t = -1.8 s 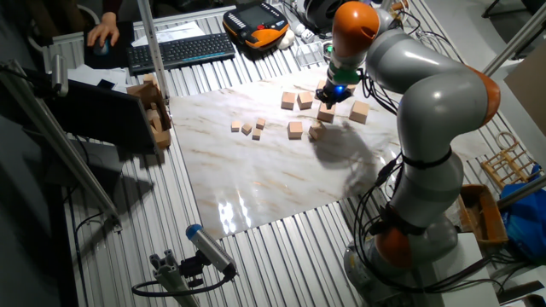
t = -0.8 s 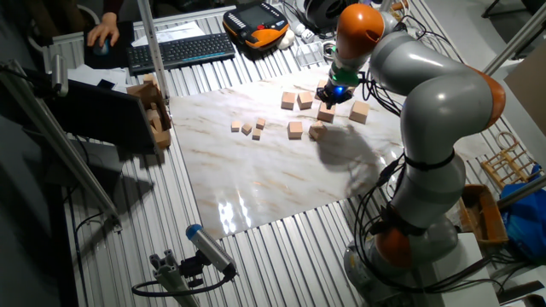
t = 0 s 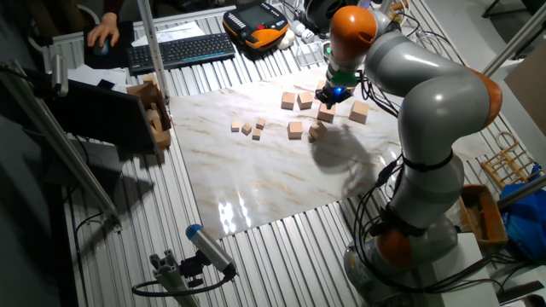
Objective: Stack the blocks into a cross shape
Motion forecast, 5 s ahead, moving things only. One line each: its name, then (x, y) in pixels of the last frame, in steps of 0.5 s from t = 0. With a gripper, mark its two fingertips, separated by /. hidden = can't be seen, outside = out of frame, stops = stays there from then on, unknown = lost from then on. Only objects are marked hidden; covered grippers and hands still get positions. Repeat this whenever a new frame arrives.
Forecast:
gripper: (327, 108)/(327, 108) (326, 102)/(326, 102) (329, 91)/(329, 91) (330, 86)/(330, 86) (329, 86)/(329, 86) (329, 86)/(329, 86) (329, 86)/(329, 86) (329, 83)/(329, 83) stops

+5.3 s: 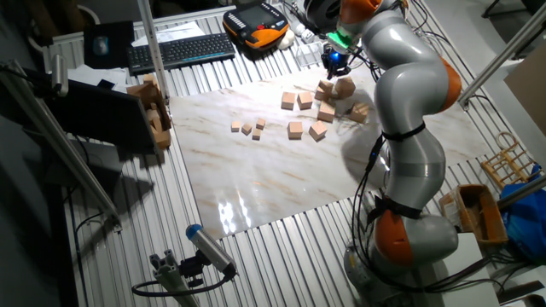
gripper: (327, 79)/(327, 79) (329, 76)/(329, 76) (326, 70)/(331, 76) (326, 66)/(332, 79) (326, 67)/(332, 78) (328, 72)/(329, 76) (328, 74)/(328, 74) (327, 75)/(328, 78) (326, 72)/(329, 83) (327, 71)/(329, 85) (326, 76)/(328, 86)

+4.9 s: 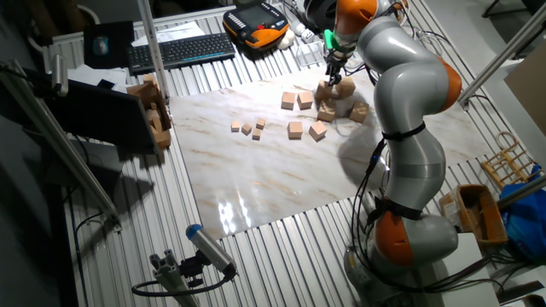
gripper: (327, 76)/(328, 86) (326, 79)/(327, 88) (326, 77)/(326, 90) stops

